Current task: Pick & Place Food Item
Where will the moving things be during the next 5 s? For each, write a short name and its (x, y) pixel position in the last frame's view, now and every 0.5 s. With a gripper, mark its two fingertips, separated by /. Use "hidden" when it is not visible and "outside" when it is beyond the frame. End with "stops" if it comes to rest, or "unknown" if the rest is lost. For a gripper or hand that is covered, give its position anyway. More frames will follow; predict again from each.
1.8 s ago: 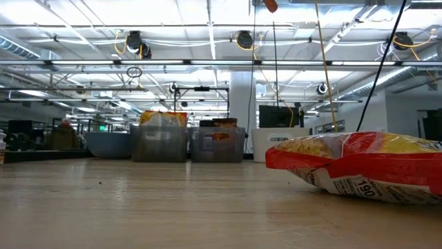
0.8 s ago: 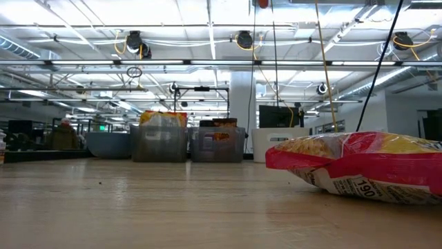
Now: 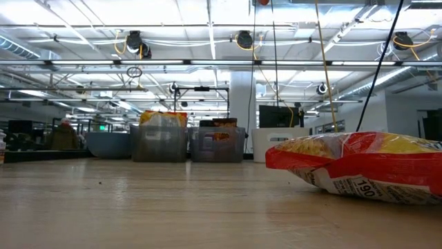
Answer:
orange-handled metal spoon: (264, 1) (264, 1) hidden hidden hidden hidden hidden hidden (246, 1) (229, 3) (221, 5)

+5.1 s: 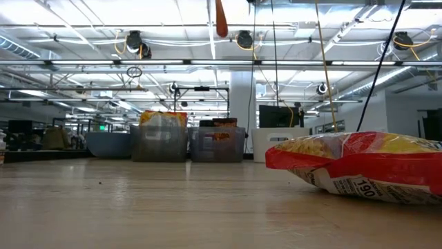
orange-handled metal spoon: (219, 6) (222, 8) (224, 11) (223, 12) (223, 12) (224, 12) (220, 7) (253, 33) (264, 73) (274, 109) (277, 118)
robot's right gripper: outside outside outside outside outside outside outside outside (243, 54)/(243, 54) (253, 98)/(253, 98) (264, 117)/(264, 117)

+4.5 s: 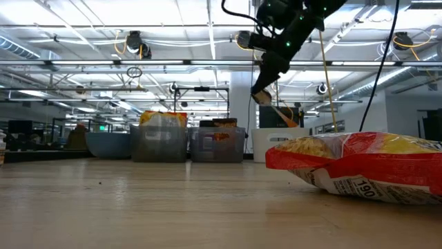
orange-handled metal spoon: (274, 109) (277, 118) (279, 127) (282, 137) hidden hidden hidden hidden hidden hidden hidden
robot's right gripper: (253, 98)/(253, 98) (264, 117)/(264, 117) (265, 127)/(265, 127) (264, 133)/(264, 133) (265, 152)/(265, 152) (262, 152)/(263, 152) (261, 134)/(263, 134) (281, 107)/(283, 107) (330, 117)/(331, 117) (328, 147)/(328, 146) (318, 149)/(318, 149)

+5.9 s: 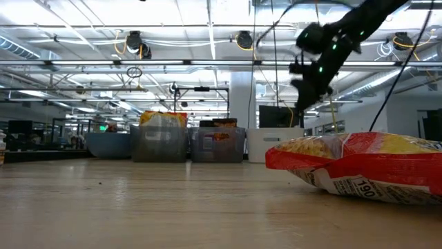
robot's right gripper: (296, 119)/(297, 119) (264, 22)/(264, 25) outside outside outside outside outside outside/(206, 9) outside/(208, 15) outside/(209, 16) outside/(207, 11)

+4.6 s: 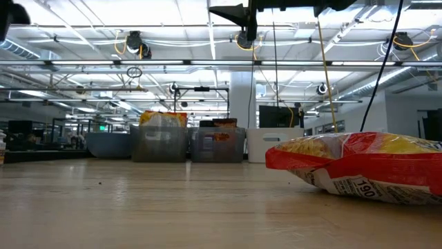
robot's left gripper: outside outside outside outside (13, 67)/outside (7, 94)/outside (5, 94)/(14, 85) outside/(18, 108) outside/(3, 123) outside/(2, 134) outside
robot's right gripper: outside/(208, 16) outside/(206, 9) outside/(206, 9) outside/(206, 9) outside/(206, 10) outside/(206, 10) outside/(206, 10) outside/(206, 8) outside outside outside

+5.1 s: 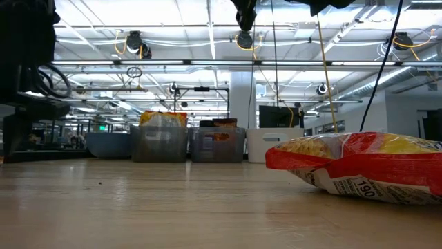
small spice jar: (1, 147) (2, 146) (3, 146) (16, 139) (41, 126) hidden hidden hidden (186, 1) stops
robot's left gripper: outside outside/(0, 162) outside/(8, 160) outside/(11, 162) (46, 138)/(67, 131) (110, 23)/outside (141, 5)/outside (176, 4)/outside (186, 7)/outside (193, 13)/outside (190, 11)/outside
robot's right gripper: outside outside outside outside outside outside/(208, 3) outside outside/(194, 6) outside/(193, 4) outside/(187, 10) outside/(186, 11)

